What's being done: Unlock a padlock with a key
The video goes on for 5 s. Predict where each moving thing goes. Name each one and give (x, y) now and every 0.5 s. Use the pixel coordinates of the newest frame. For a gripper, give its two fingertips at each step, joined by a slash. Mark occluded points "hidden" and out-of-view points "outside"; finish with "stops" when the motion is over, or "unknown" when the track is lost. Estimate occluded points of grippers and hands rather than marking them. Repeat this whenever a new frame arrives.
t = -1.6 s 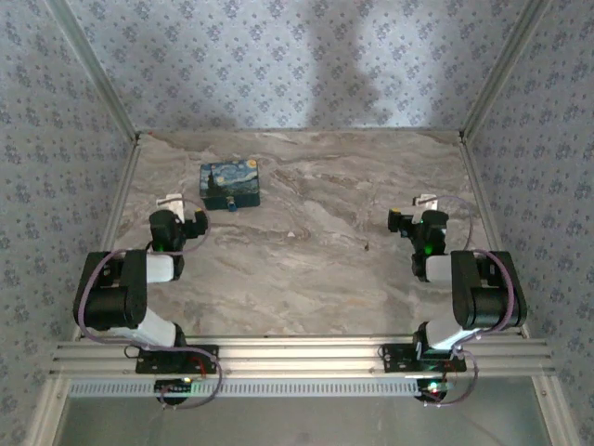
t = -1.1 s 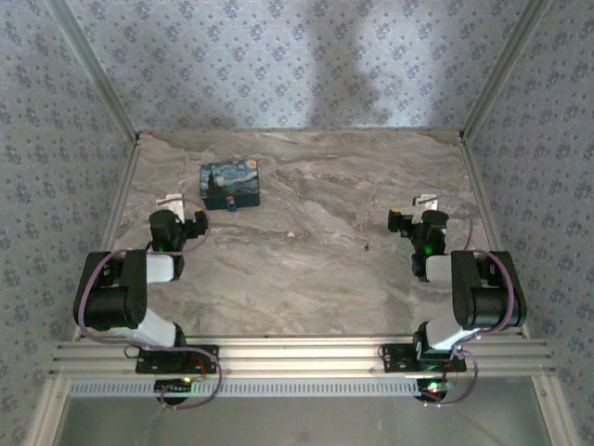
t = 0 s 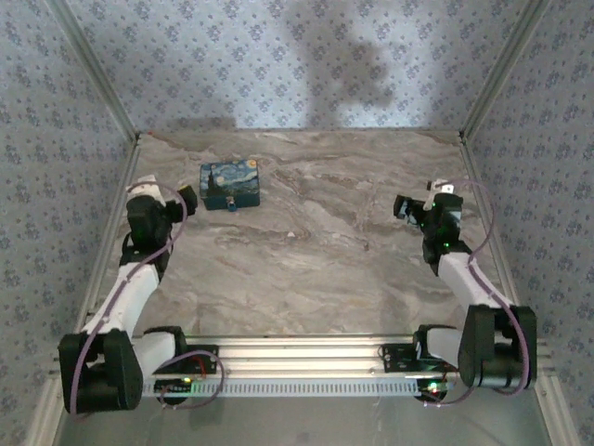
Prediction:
robot's left gripper: (151, 198)/(183, 187) (220, 214)/(244, 203) (231, 212)/(255, 201) (231, 211)/(255, 200) (231, 212)/(255, 200) (235, 208)/(257, 194) (263, 208)/(276, 187) (300, 219)/(309, 196) (314, 228)/(324, 203) (320, 225)/(328, 201) (322, 220)/(328, 201)
robot's right gripper: (405, 197)/(437, 203) (364, 234)/(387, 238) (363, 245)/(375, 245) (366, 247)/(374, 247) (369, 246)/(369, 246) (366, 234)/(367, 234) (351, 213)/(351, 213) (329, 219)/(330, 219) (321, 221)/(321, 220) (315, 222)/(315, 222) (316, 225)/(316, 225)

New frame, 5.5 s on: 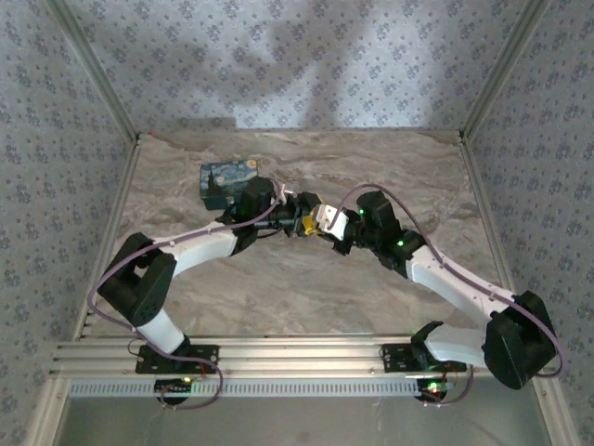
robot's right gripper: (317, 226)/(317, 226) (317, 225)/(317, 224) (314, 219)/(314, 218) (314, 217)/(314, 217) (318, 221)/(318, 220) (319, 221)/(319, 220) (320, 221)/(320, 221) (322, 219)/(323, 218) (321, 213)/(321, 213) (315, 217)/(316, 217) (318, 220)/(318, 219)

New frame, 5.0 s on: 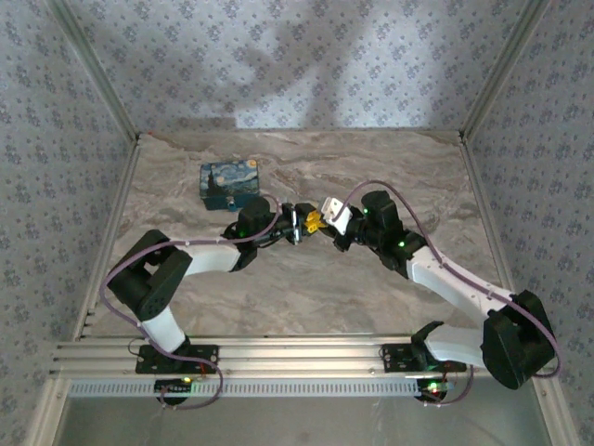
small key: hidden hidden (321, 208) (320, 193) (321, 190) (320, 191) (320, 193) (312, 214) (306, 230) hidden hidden
robot's left gripper: (323, 214)/(322, 209) (322, 212)/(322, 212) (316, 197)/(316, 197) (319, 181)/(319, 181) (320, 177)/(320, 177) (320, 177)/(320, 177) (313, 182)/(319, 180) (271, 188)/(286, 178) (289, 211)/(301, 198) (303, 215)/(311, 205) (307, 210)/(308, 208)
robot's right gripper: (318, 220)/(318, 219) (320, 222)/(321, 221) (334, 209)/(344, 200) (326, 200)/(332, 196) (319, 197)/(322, 196) (316, 198)/(317, 197) (316, 201)/(316, 201) (324, 217)/(324, 216) (322, 216)/(322, 215) stops

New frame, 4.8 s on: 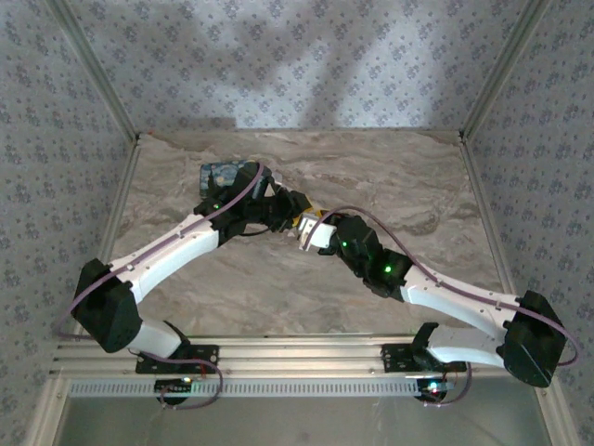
small key: hidden hidden hidden hidden (306, 217) (307, 218) (307, 219) (313, 219) (330, 222) (344, 224) hidden
robot's left gripper: (306, 211)/(310, 206) (308, 208)/(308, 208) (305, 205)/(305, 205) (300, 201)/(300, 201) (304, 209)/(304, 209) (304, 210)/(305, 210) (305, 210)/(305, 210) (278, 191)/(293, 191) (237, 182)/(261, 178) (245, 173)/(269, 173) (251, 179)/(274, 181)
robot's right gripper: (319, 213)/(319, 212) (319, 214)/(319, 213) (324, 220)/(332, 205) (326, 215)/(334, 201) (311, 220)/(313, 208) (307, 223)/(308, 215) (308, 220)/(308, 218) (312, 217)/(312, 217) (336, 225)/(336, 225) (347, 227)/(347, 227) (366, 227)/(366, 226)

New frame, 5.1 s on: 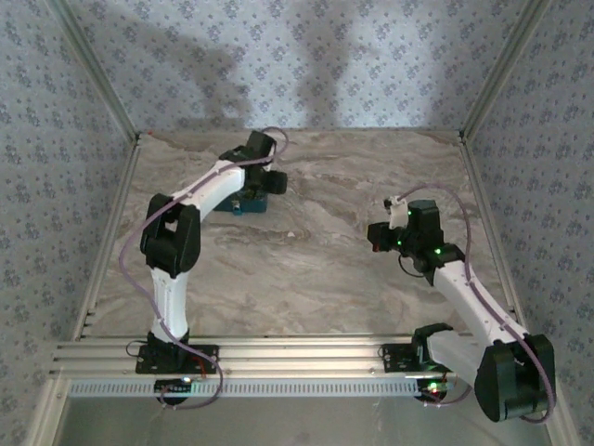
blue Starry Night box: (239, 190) (285, 210) (294, 211) (303, 213) (310, 214) (310, 213) (312, 211) stops
small teal padlock: (237, 209) (267, 224) (279, 228) (291, 231) (300, 234) (300, 234) hidden hidden hidden hidden hidden
robot's left gripper: (255, 183)/(279, 186) (293, 208)/(317, 214) (326, 214)/(349, 220) (294, 207)/(320, 214) (260, 235)/(287, 242) (275, 233)/(297, 236) (289, 221)/(306, 223) (291, 227)/(308, 230) (294, 226)/(310, 232) (297, 226)/(308, 230) (303, 229)/(312, 233)
robot's right gripper: (369, 228)/(370, 228) (379, 229)/(380, 229) (385, 232)/(386, 232) (363, 236)/(364, 236) (335, 218)/(335, 218) (326, 216)/(326, 217) stops

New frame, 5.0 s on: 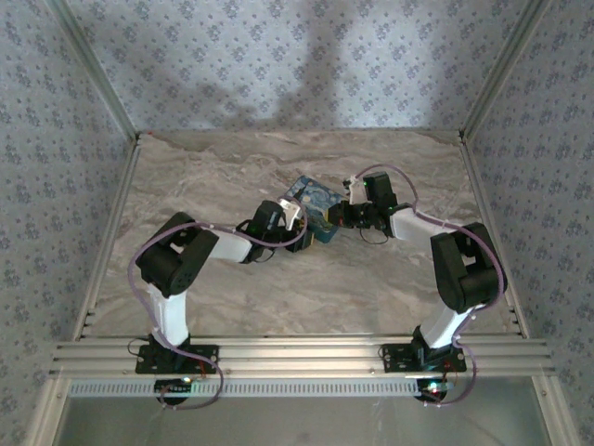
small key: (325, 215) (325, 215) (326, 216) (328, 222) (326, 238) (325, 248) (327, 245) stops
robot's left gripper: (303, 229)/(312, 233) (301, 228)/(310, 230) (304, 227)/(309, 228) (305, 229)/(310, 229) (307, 231)/(310, 229) (311, 234)/(314, 232) (314, 236)/(317, 234) stops
robot's right gripper: (326, 216)/(327, 216) (326, 216)/(327, 216) (325, 216)/(326, 216) (329, 211)/(330, 211) (329, 246)/(330, 246) (325, 252)/(325, 252) (328, 248)/(328, 248) stops

